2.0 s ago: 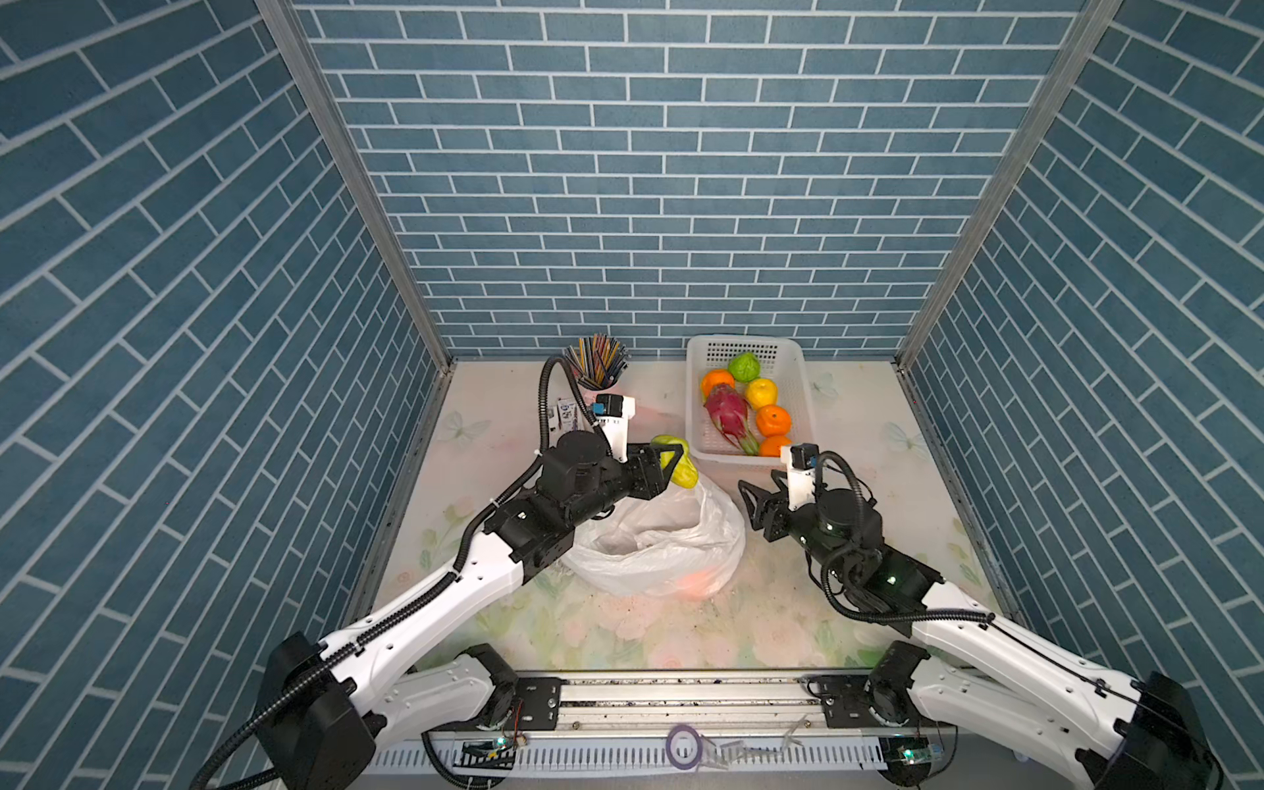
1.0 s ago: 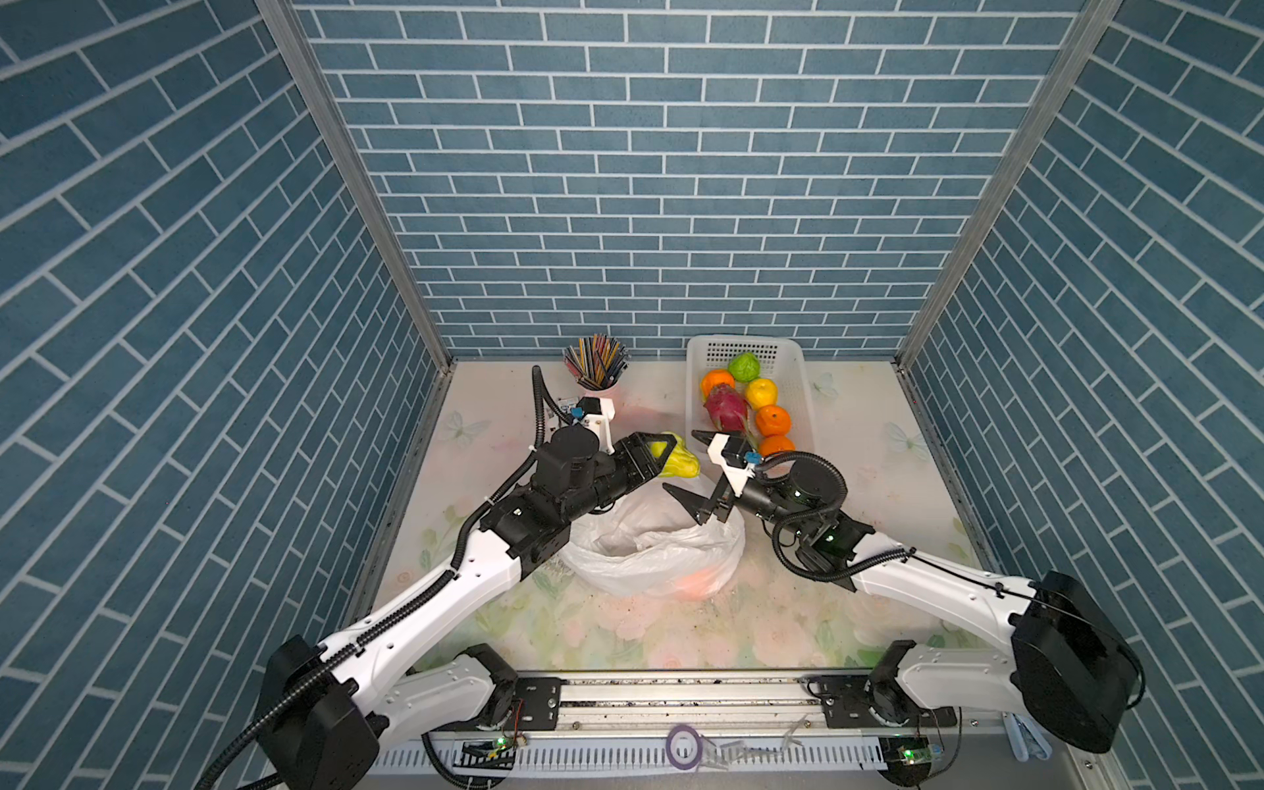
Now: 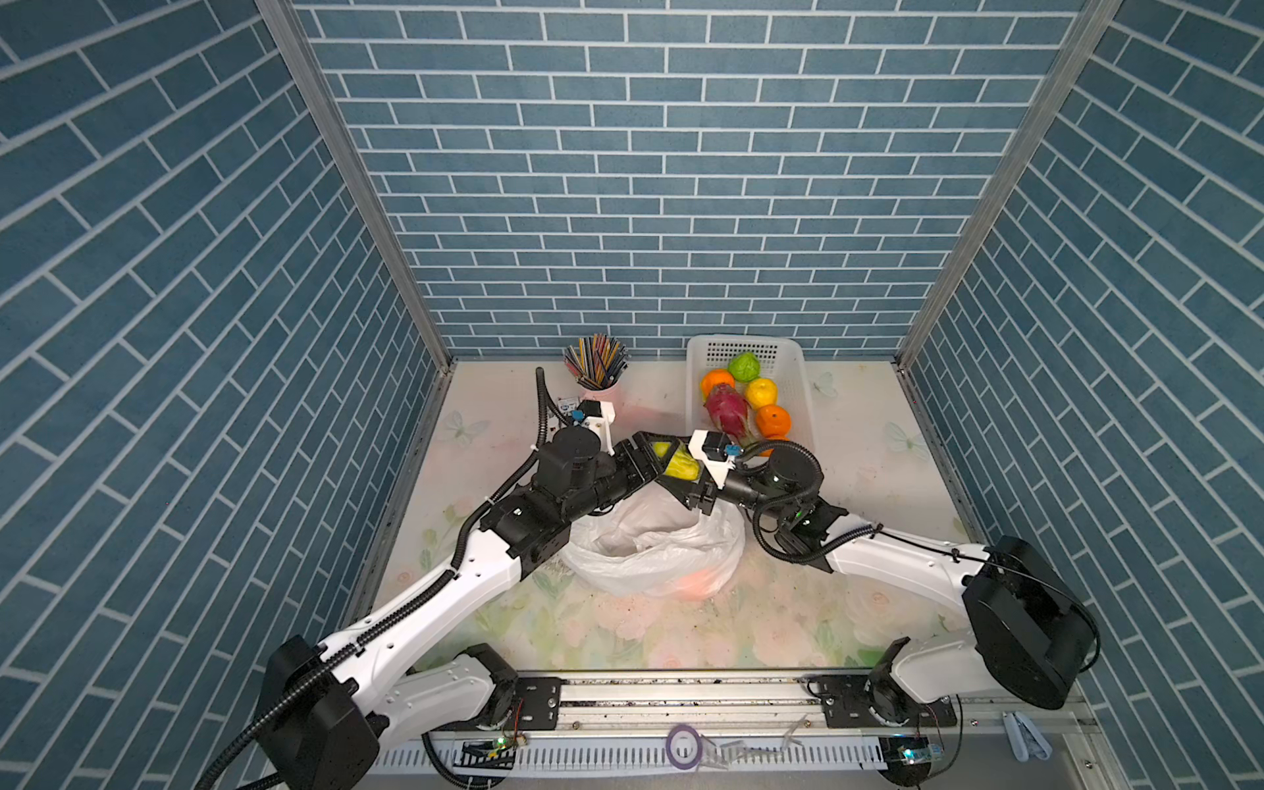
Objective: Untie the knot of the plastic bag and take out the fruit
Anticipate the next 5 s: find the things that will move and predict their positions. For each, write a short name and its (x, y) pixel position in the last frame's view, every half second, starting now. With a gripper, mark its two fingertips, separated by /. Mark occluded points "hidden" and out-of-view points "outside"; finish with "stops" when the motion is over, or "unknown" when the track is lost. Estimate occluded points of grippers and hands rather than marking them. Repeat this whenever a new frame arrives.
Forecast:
yellow-green pear: (675, 462) (703, 433) (729, 387) (713, 415) (710, 436) (711, 448) stops
robot's left gripper: (652, 458)/(676, 440) (619, 437)/(655, 430) (627, 445)/(667, 467) (629, 453)/(668, 478) (631, 456)/(670, 481) (633, 458)/(671, 483) (632, 460)/(670, 485) (629, 486)/(664, 501) (640, 528)/(673, 539) (651, 569)/(682, 582) (655, 549)/(690, 561)
robot's right gripper: (651, 474)/(665, 442) (682, 442)/(700, 414) (712, 392)/(732, 383) (696, 416)/(715, 414) (694, 440)/(714, 440) (696, 447)/(725, 447) (703, 419)/(738, 416) (701, 454)/(736, 456) (679, 533)/(721, 532) (716, 587)/(730, 587) (708, 603)/(716, 602)

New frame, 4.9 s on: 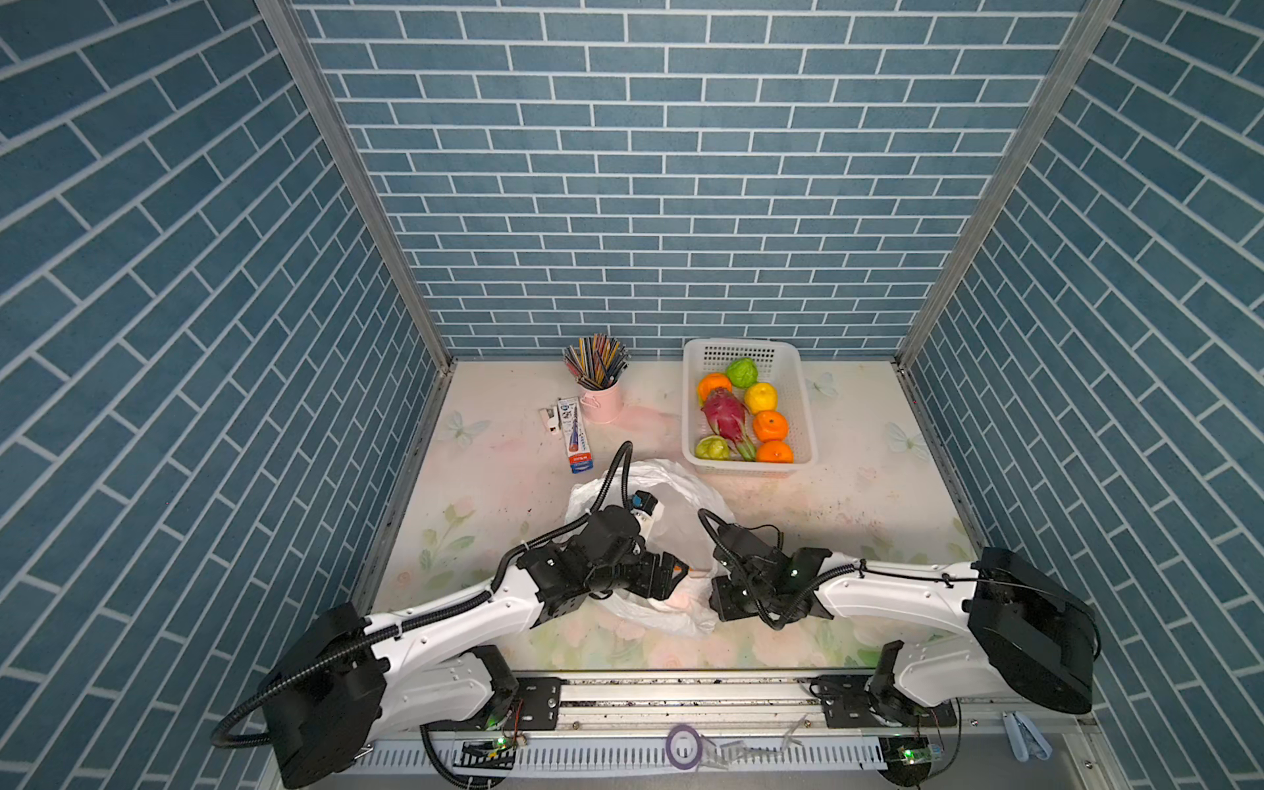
orange: (683, 583) hidden (685, 571) (693, 569) hidden (709, 575) (707, 575) (705, 575) (706, 575) stops
white plastic bag: (650, 545) (648, 544) (646, 554) (652, 557) (664, 555) (671, 555) (671, 556) (671, 557) (673, 558) stops
robot's left gripper: (653, 558)/(687, 571) (669, 540)/(693, 548) (668, 586)/(690, 597) (692, 580)/(711, 590) (702, 585)/(724, 601) (676, 583)/(711, 607) (678, 560)/(703, 566) (689, 574)/(718, 578) (693, 574)/(715, 576) (696, 565)/(717, 568) (705, 562)/(729, 566)
robot's right gripper: (711, 605)/(718, 604) (708, 596)/(712, 595) (715, 570)/(720, 569) (720, 573)/(746, 568) (711, 557)/(746, 563) (726, 587)/(731, 588) (719, 585)/(722, 585) (720, 585)/(723, 586) (721, 586)/(724, 586) (727, 592)/(731, 593) (732, 594)/(736, 594)

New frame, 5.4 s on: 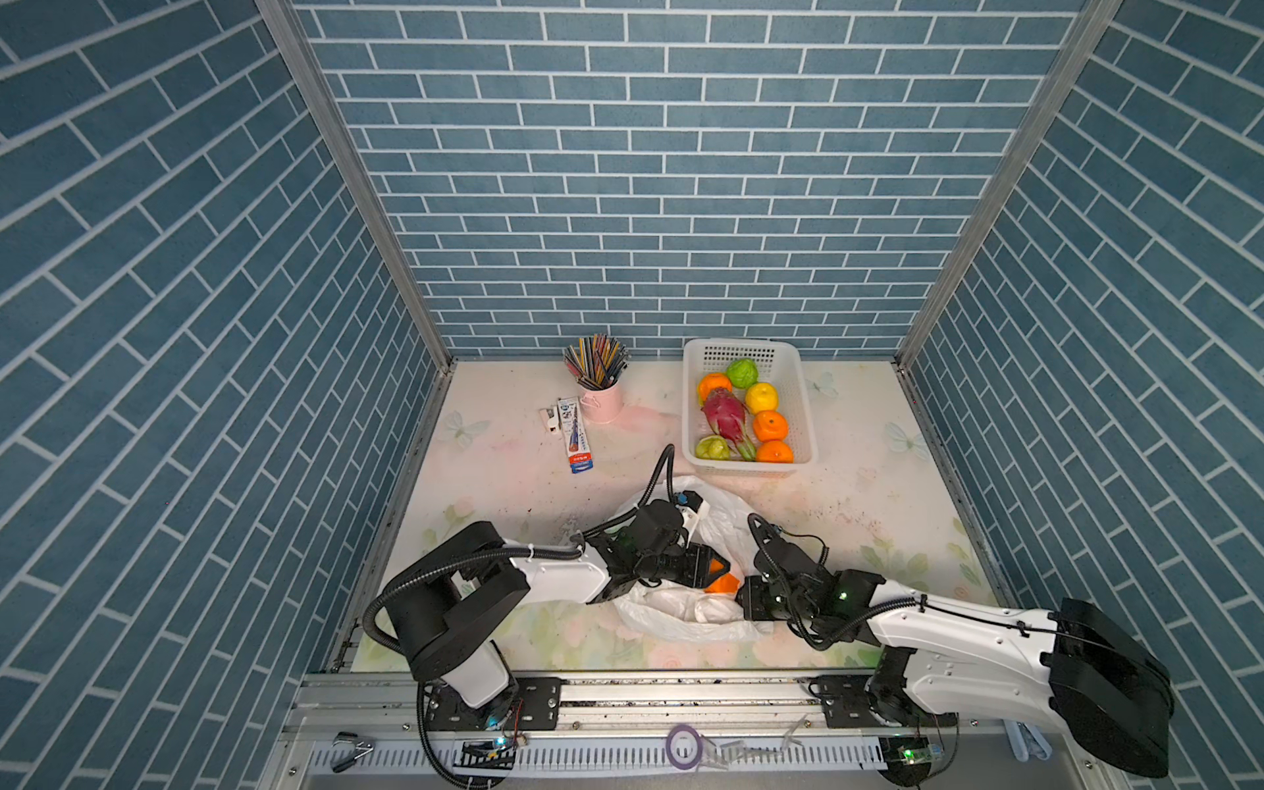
orange: (721, 579) (725, 577) (718, 570) (715, 570) (717, 571) (718, 569) (717, 564) (714, 557) (716, 542) (719, 527) (723, 512)
robot's left gripper: (712, 565)/(730, 570) (712, 580)/(736, 590) (708, 572)/(727, 579) (707, 564)/(730, 573) (709, 568)/(730, 574) (710, 563)/(728, 567) (713, 563)/(726, 567) (703, 545)/(716, 554) (699, 526)/(712, 536) (699, 504)/(712, 505) (703, 502)/(714, 502)
robot's right gripper: (736, 596)/(741, 596) (742, 581)/(746, 582) (741, 579)/(745, 580) (748, 593)/(751, 593) (748, 593)/(751, 594) (746, 591)/(750, 592) (750, 591)/(755, 591) (756, 584)/(761, 586) (748, 571)/(760, 574) (755, 531)/(780, 520) (725, 553)/(752, 504)

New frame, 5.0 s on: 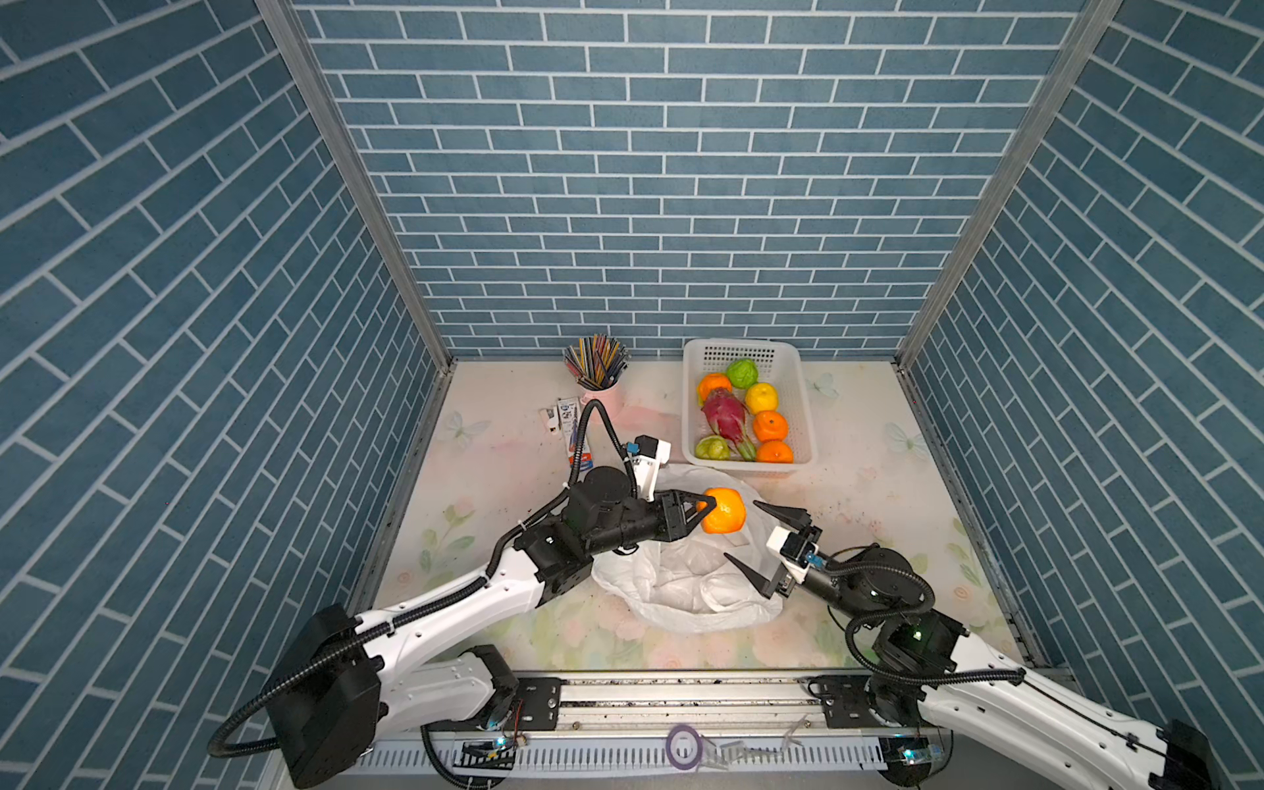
orange: (723, 512) (718, 503) (727, 472) (733, 423) (713, 415) (710, 421) stops
robot's left gripper: (703, 502)/(714, 502) (700, 497)/(712, 496) (689, 493)/(716, 495) (647, 468)/(687, 483) (630, 471)/(672, 487) (621, 470)/(664, 485) (585, 457)/(633, 465) (500, 475)/(547, 469) (489, 489)/(534, 485) (500, 465)/(544, 465) (502, 462)/(545, 463)
robot's right gripper: (725, 553)/(752, 504) (704, 529)/(729, 485) (709, 498)/(731, 466) (729, 417)/(753, 398) (700, 417)/(720, 404) (695, 432)/(720, 416) (715, 395)/(751, 379) (866, 449)/(910, 464) (850, 463)/(895, 474) stops

